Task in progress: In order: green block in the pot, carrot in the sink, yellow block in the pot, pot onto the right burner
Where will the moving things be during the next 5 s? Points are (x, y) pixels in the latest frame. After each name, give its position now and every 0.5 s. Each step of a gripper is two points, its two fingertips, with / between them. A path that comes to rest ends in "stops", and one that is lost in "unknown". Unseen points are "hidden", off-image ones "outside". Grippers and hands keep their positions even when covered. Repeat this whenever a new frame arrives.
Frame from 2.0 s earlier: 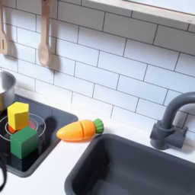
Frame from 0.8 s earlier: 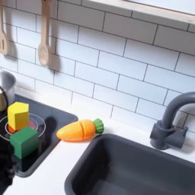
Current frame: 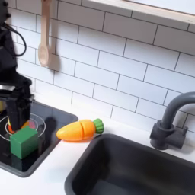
green block: (24, 143) (24, 143) (24, 143) (24, 143) (24, 143) (23, 142) (23, 142) (23, 142) (25, 144) (28, 147) (27, 142)
gripper: outside/(25, 124) (5, 117)/(33, 123) (22, 118)/(47, 127) (22, 117)/(46, 127) (10, 137)/(32, 147) (4, 143)/(25, 153) (15, 145)/(34, 155) (21, 141)/(40, 151) (23, 139)/(42, 151) (31, 145)/(41, 151) (21, 123)/(32, 127)

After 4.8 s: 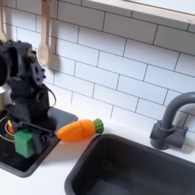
gripper: (30, 137)/(40, 143) (2, 100)/(15, 103) outside/(5, 87) outside/(2, 70) outside outside outside outside outside outside outside

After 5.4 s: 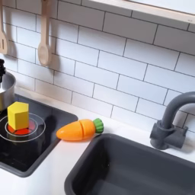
gripper: outside outside/(7, 71) outside/(23, 77) (17, 83)/(41, 88) (36, 84)/(58, 93) (55, 90)/(74, 102) (61, 105)/(80, 117) (63, 111)/(82, 121) (63, 113)/(79, 126) (64, 115)/(78, 128) (68, 119)/(81, 132)

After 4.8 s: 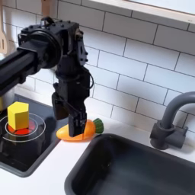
orange toy carrot: (80, 130) (81, 131) (81, 131) (81, 131) (81, 131) (81, 131) (76, 132) (79, 132) (111, 146) (118, 156) (122, 168)
gripper: (66, 117)/(78, 130) (74, 119)/(87, 133) (79, 120)/(91, 134) (76, 126)/(88, 140) (74, 126)/(87, 140) (75, 129)/(86, 139) (66, 131)/(77, 140) (76, 131)/(87, 141) (103, 143)/(115, 155) (113, 153)/(125, 166) (117, 167)/(129, 179)

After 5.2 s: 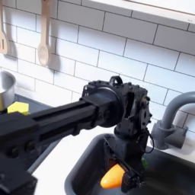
orange toy carrot: (124, 173) (122, 178) (122, 181) (122, 185) (122, 189) (120, 187) (117, 186) stops
gripper: (116, 170)/(127, 183) (114, 175)/(125, 187) (111, 173)/(126, 190) (111, 169)/(128, 187) (99, 151)/(117, 168) (85, 141)/(105, 156) (61, 134)/(83, 145) (44, 127)/(68, 135) (30, 129)/(55, 136) (24, 132)/(50, 138) (24, 133)/(50, 139)

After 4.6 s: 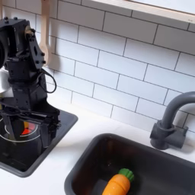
yellow block: (18, 116) (18, 116) (18, 116) (18, 116) (18, 116) (18, 116) (19, 116) (23, 113) (24, 112) stops
gripper: (24, 133)/(50, 138) (24, 133)/(50, 139) (15, 127)/(40, 131) (13, 122)/(38, 125) (12, 121)/(36, 123) (12, 121)/(37, 123) (13, 121)/(37, 122) (15, 118)/(39, 120) (15, 117)/(39, 118) stops

